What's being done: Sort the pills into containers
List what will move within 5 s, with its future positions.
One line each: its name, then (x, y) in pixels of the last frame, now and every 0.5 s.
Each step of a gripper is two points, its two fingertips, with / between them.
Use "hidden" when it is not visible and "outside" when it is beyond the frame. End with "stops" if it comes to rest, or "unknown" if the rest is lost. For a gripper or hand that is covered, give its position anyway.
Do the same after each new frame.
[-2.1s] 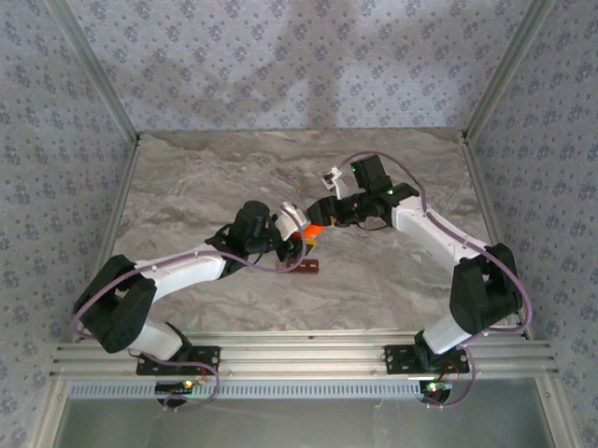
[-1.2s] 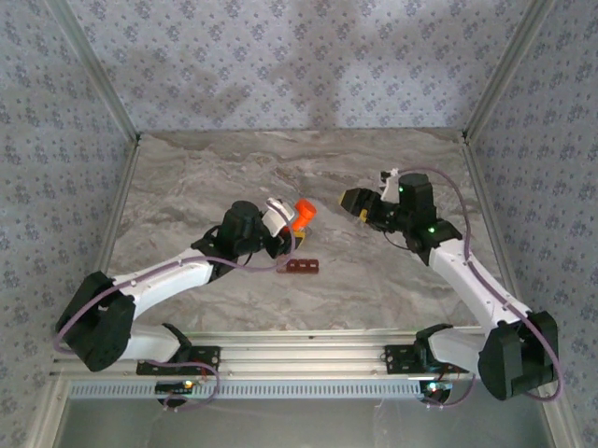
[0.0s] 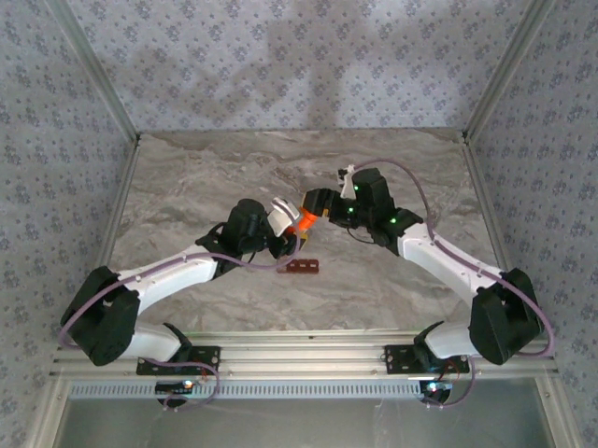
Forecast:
robot's right gripper: (303, 201)/(319, 209) (303, 203)/(312, 207) (303, 201)/(311, 198) (316, 192)/(331, 198) (301, 198)/(318, 205) (302, 202)/(312, 208) (304, 203)/(310, 201) (316, 189)/(329, 194) (305, 194)/(320, 203) (302, 200)/(310, 205) (302, 197)/(309, 196)

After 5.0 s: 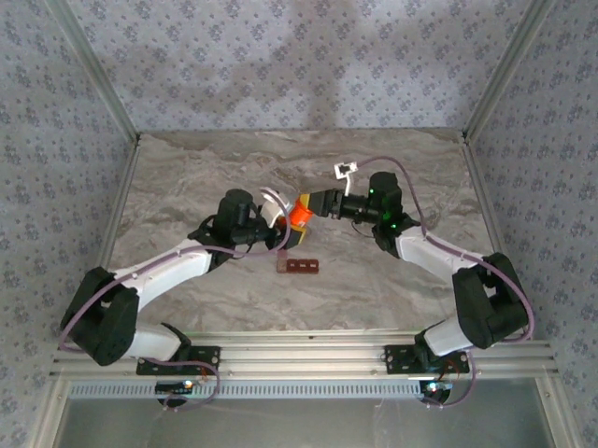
robot's right gripper: (302, 197)/(310, 196) (323, 184)/(335, 193) (308, 190)/(322, 200) (300, 197)/(314, 206) (303, 201)/(312, 206) (306, 198)/(315, 197) (320, 192)/(334, 201) (308, 199)/(323, 209) (306, 202)/(315, 208) (304, 200)/(315, 198) (315, 189)/(328, 198)

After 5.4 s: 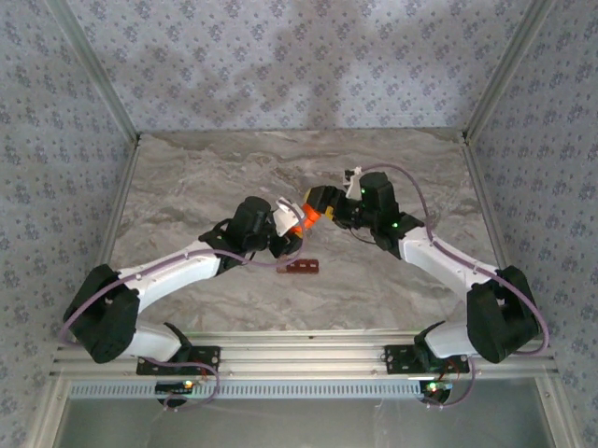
orange pill bottle: (304, 221) (304, 221) (301, 221) (293, 224) (286, 227) (278, 230) (271, 235) (273, 241) (267, 253) (266, 261) (266, 268)
orange bottle cap: (313, 211) (313, 210) (318, 214) (332, 223) (345, 232) (356, 240) (363, 245) (363, 245) hidden hidden hidden
robot's left gripper: (293, 222)/(303, 235) (293, 220)/(304, 234) (297, 219)/(307, 232) (295, 218)/(304, 231) (285, 223)/(295, 235) (273, 230)/(284, 242) (266, 235)/(278, 246) (267, 242)/(279, 253) (259, 255)/(272, 265) (256, 266)/(269, 275) (258, 274)/(271, 282)
robot's right gripper: (306, 197)/(320, 208) (303, 203)/(313, 210) (309, 200)/(316, 205) (319, 198)/(326, 195) (337, 208)/(349, 209) (352, 236)/(368, 237) (353, 239)/(374, 242) (341, 232)/(362, 233) (307, 246)/(324, 238) (308, 258)/(325, 250) (308, 259)/(324, 252)

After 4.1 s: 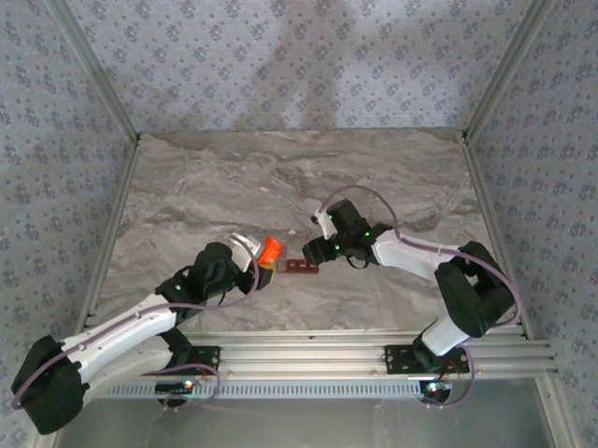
orange pill bottle: (266, 256) (266, 262) (267, 268) (270, 267) (271, 268) (271, 268) (271, 268) (271, 269) stops
robot's left gripper: (259, 257)/(272, 267) (256, 267)/(269, 276) (258, 273)/(271, 282) stops

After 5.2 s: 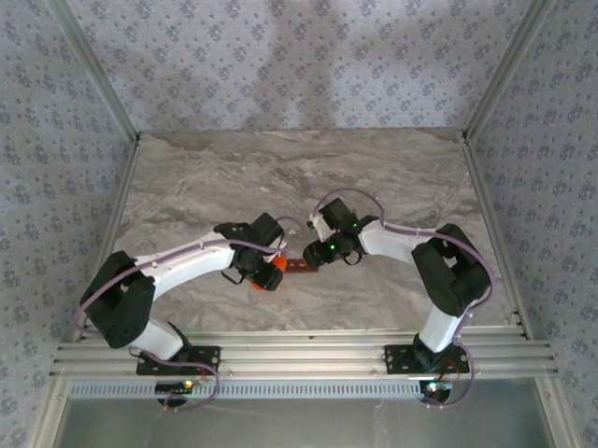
orange pill bottle: (268, 273) (267, 272) (268, 270) (268, 269) (268, 268) (268, 268) (268, 267) (268, 266) (268, 266) (270, 264) (276, 257)

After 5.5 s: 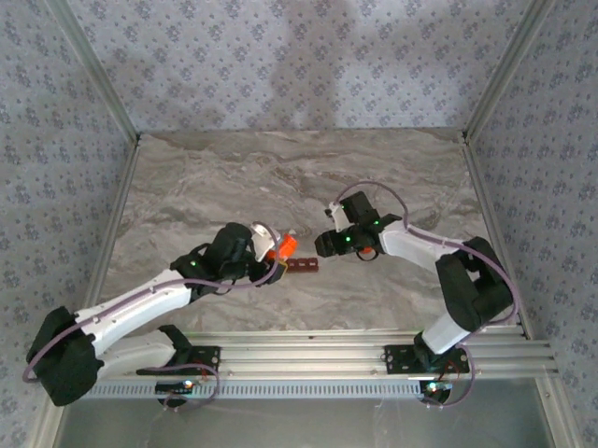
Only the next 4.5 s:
orange pill bottle: (281, 250) (286, 235) (302, 212) (317, 189) (316, 181) (320, 181) (320, 180) (320, 184) (322, 195) (324, 207)
orange bottle cap: (363, 245) (363, 245) (363, 245) (363, 245) (363, 245) (363, 245) (365, 245) (367, 225) (369, 199) (370, 184)
robot's left gripper: (272, 254)/(284, 265) (280, 233)/(292, 246) (296, 210)/(308, 225) (313, 186)/(325, 201) (312, 178)/(325, 193) (315, 175)/(327, 190) (319, 177)/(330, 192) (319, 178)/(330, 192) (322, 191)/(330, 206) (325, 205)/(332, 219)
robot's right gripper: (318, 248)/(333, 245) (335, 230)/(351, 230) (355, 229)/(375, 230) (361, 231)/(383, 233) (353, 235)/(375, 235) (354, 241)/(373, 241) (357, 242)/(371, 241) (357, 234)/(371, 234) (364, 184)/(378, 188) (363, 173)/(376, 178)

